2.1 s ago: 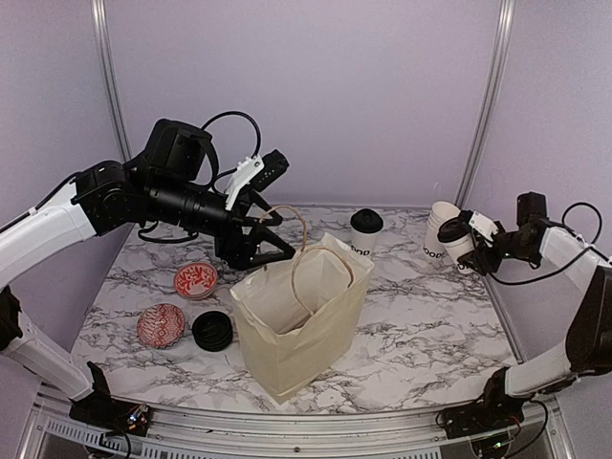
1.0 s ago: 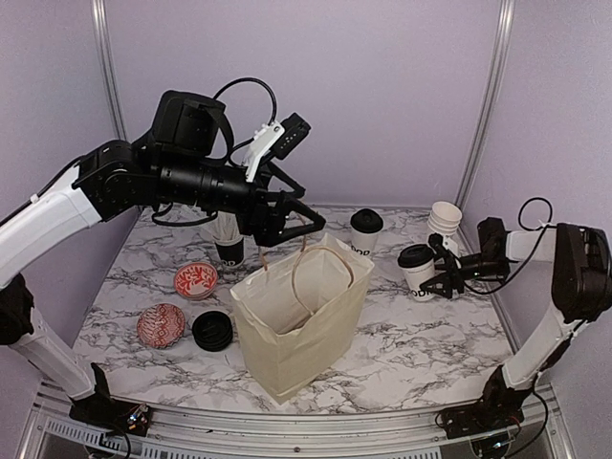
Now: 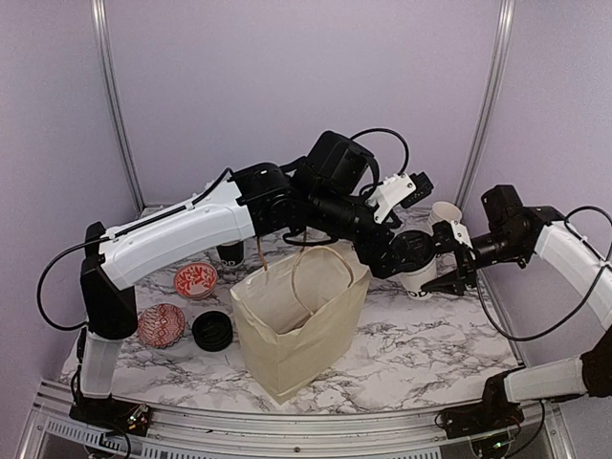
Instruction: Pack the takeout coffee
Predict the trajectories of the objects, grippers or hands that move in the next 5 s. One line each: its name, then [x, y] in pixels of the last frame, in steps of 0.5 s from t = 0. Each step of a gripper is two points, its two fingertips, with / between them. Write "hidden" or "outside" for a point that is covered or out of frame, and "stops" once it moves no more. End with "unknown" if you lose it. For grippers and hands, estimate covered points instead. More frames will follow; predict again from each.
white coffee cup with black lid: [415, 264] [417, 268] [419, 267] [419, 264] [411, 239] [341, 201] [238, 277] [271, 242] [309, 226] [351, 214] [389, 209]
cream paper bag with handles: [300, 317] [300, 317] [300, 317] [300, 317] [300, 317] [300, 317] [300, 317] [300, 317] [307, 313] [316, 307] [331, 300]
black plastic lid: [212, 329] [212, 329] [212, 329] [212, 329] [212, 329] [212, 329] [215, 344] [223, 383] [225, 388] stops
black plastic lid: [213, 334] [213, 334] [213, 334] [213, 334] [213, 334] [213, 334] [208, 338] [198, 347] stops
robot's left gripper: [398, 227]/[420, 265] [402, 235]/[419, 270] [405, 239]/[420, 270] [405, 239]/[420, 271] [403, 232]/[418, 261] [288, 97]/[320, 125] [212, 195]/[240, 217] [230, 220]/[255, 240] [228, 202]/[251, 222] [283, 227]/[284, 228] [350, 218]/[350, 218]
robot's right gripper: [422, 287]/[416, 254] [424, 289]/[417, 255] [427, 292]/[418, 257] [427, 288]/[419, 254] [428, 282]/[420, 238] [429, 277]/[425, 236] [426, 277]/[422, 238] [421, 280]/[417, 242] [388, 267]/[380, 233] [380, 251]/[375, 222] [403, 211]/[409, 187]

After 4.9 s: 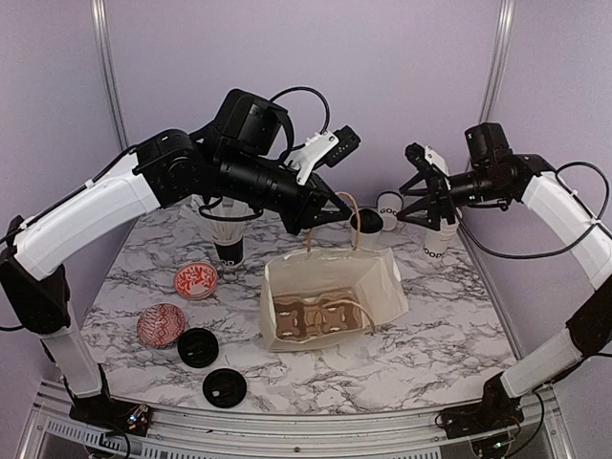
white coffee cup with black lid: [389, 209] hidden hidden hidden hidden [419, 212] hidden hidden hidden [415, 203] [415, 203]
white coffee cup with black lid: [364, 235] [364, 235] [364, 235] [364, 235] [364, 235] [364, 235] [369, 239] [376, 246] [384, 253] [404, 282] [410, 287]
cream paper bag with handles: [330, 298] [339, 308] [344, 363] [333, 325] [324, 293] [321, 289] stops
robot's left gripper: [347, 214]/[347, 214] [359, 254]/[359, 254] [366, 344]/[366, 345] [365, 306]/[365, 306] [321, 218]/[321, 218] [313, 214]/[318, 219] [309, 214]/[316, 222] [308, 215]/[316, 225] [302, 209]/[312, 222] stops
robot's right gripper: [397, 217]/[400, 193] [402, 221]/[410, 198] [402, 234]/[411, 211] [404, 237]/[416, 211] [390, 225]/[407, 205] [362, 218]/[380, 201] [354, 229]/[371, 213] [357, 229]/[372, 216] [375, 240]/[388, 227] [401, 274]/[412, 257] [415, 292]/[425, 271]

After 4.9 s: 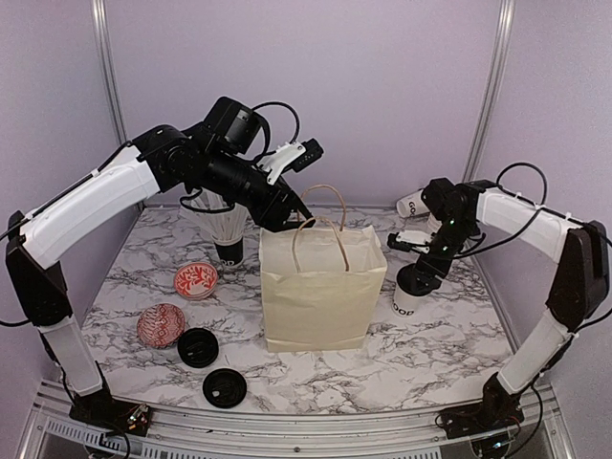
white coffee cup with black lid: [410, 290] [411, 268] [406, 173] [383, 192] [345, 214] [342, 237] [354, 266] [367, 296] [376, 303] [368, 301] [356, 308]
cream paper bag with handles: [320, 288] [320, 288] [320, 288] [320, 288] [325, 284] [327, 281] [329, 287] [336, 306] [341, 318] [338, 317] [338, 311]
brown cardboard cup carrier: hidden hidden hidden hidden hidden hidden [321, 306] [327, 311] [333, 313] [329, 310] [326, 308]
robot's left gripper: [300, 209]/[312, 223] [296, 209]/[309, 225] [289, 207]/[301, 226] [293, 229]/[298, 237] [297, 230]/[297, 230] [301, 229]/[301, 229] [305, 225]/[312, 235] [271, 169]/[291, 191] [291, 236]/[310, 247] [304, 266]/[320, 275] [314, 275]/[326, 281]
robot's right gripper: [414, 291]/[424, 270] [418, 270]/[425, 249] [427, 184]/[433, 156] [425, 199]/[418, 163] [374, 219]/[370, 187] [359, 239]/[356, 207] [378, 261]/[374, 228] [384, 302]/[373, 267] [403, 318]/[391, 282] [390, 316]/[381, 282] [378, 323]/[369, 291]

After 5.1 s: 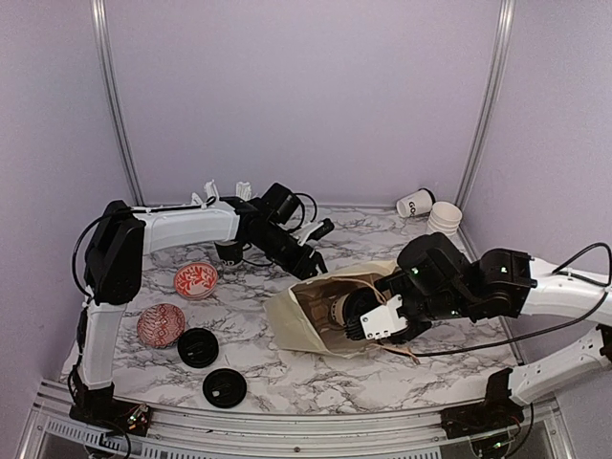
white coffee cup with black lid: [355, 309] [355, 291] [356, 290] [357, 290] [358, 290] [360, 293] [362, 296] [364, 299] [365, 303] [367, 308] [368, 311]
cream paper bag with handles: [338, 310] [338, 306] [338, 306] [338, 306] [338, 306] [344, 305] [351, 303] [357, 303] [356, 307] [356, 310] [356, 314]
brown cardboard cup carrier: [326, 308] [327, 315] [327, 315] [327, 315] [327, 315] [332, 309] [338, 303] [342, 299] [342, 301] stops
robot's left gripper: [315, 276]/[328, 282] [308, 271]/[321, 279] [269, 174]/[278, 204] [343, 225]/[343, 250] [361, 241]/[360, 249] [367, 230]/[367, 230] [378, 223]/[378, 223] [374, 243]/[374, 243] [373, 240]/[373, 240] [357, 230]/[369, 252] [314, 215]/[335, 222]
robot's right gripper: [378, 325]/[368, 292] [376, 306]/[371, 270] [377, 304]/[372, 268] [378, 304]/[373, 269] [379, 305]/[373, 270] [385, 309]/[379, 274] [381, 322]/[372, 289] [380, 315]/[373, 282] [385, 312]/[378, 277] [378, 316]/[371, 283] [387, 324]/[379, 293]

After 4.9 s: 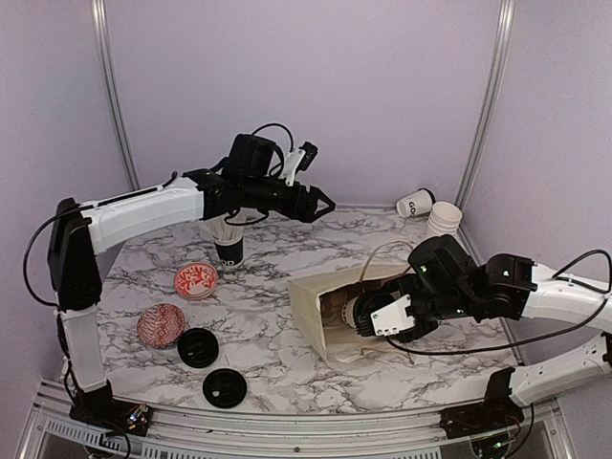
cream paper bag with handles: [356, 314] [356, 314] [356, 314] [356, 316] [356, 319] [358, 319] [356, 317] [353, 310] [342, 301] [335, 297] [335, 300]
brown cardboard cup carrier: [342, 306] [342, 306] [342, 306] [342, 308] [344, 312] [346, 318] [343, 337] [340, 334] hidden hidden hidden
robot's left gripper: [311, 200]/[333, 209] [329, 256]/[346, 259] [342, 263]/[355, 265] [345, 270]/[357, 272] [349, 276]/[359, 277] [352, 290]/[361, 286] [348, 315]/[361, 304] [328, 273]/[346, 264] [310, 199]/[335, 198] [291, 169]/[316, 173] [283, 178]/[308, 183]
robot's right gripper: [387, 324]/[379, 293] [385, 314]/[380, 283] [384, 310]/[379, 280] [380, 309]/[375, 280] [377, 310]/[373, 281] [381, 316]/[372, 286] [379, 332]/[367, 304] [377, 328]/[368, 301] [362, 322]/[353, 295] stops

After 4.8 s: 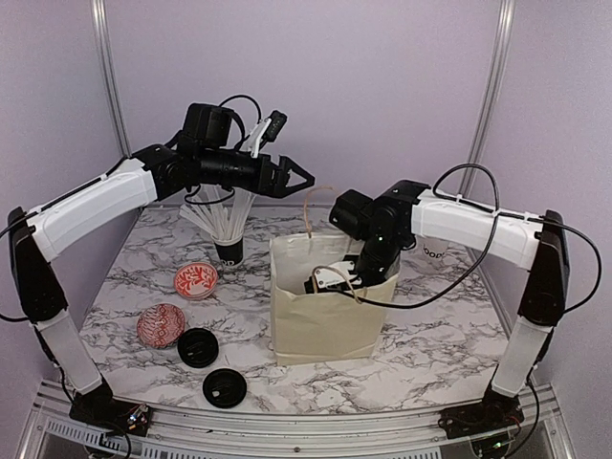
robot's left gripper: [288, 177]/[313, 182] [267, 171]/[295, 177] [264, 183]/[293, 194] [238, 184]/[269, 198] [233, 211]/[263, 227] [234, 227]/[262, 243] [233, 234]/[260, 250] [233, 235]/[259, 251] [236, 238]/[261, 253] [239, 241]/[264, 256] [242, 249]/[266, 264]
robot's right gripper: [356, 322]/[347, 299] [358, 304]/[347, 272] [366, 249]/[356, 210] [382, 186]/[392, 158] [384, 203]/[394, 188] [387, 219]/[393, 208] [401, 217]/[407, 207] [402, 218]/[407, 210] [402, 214]/[407, 205] [410, 209]/[413, 204] [412, 207]/[412, 207]

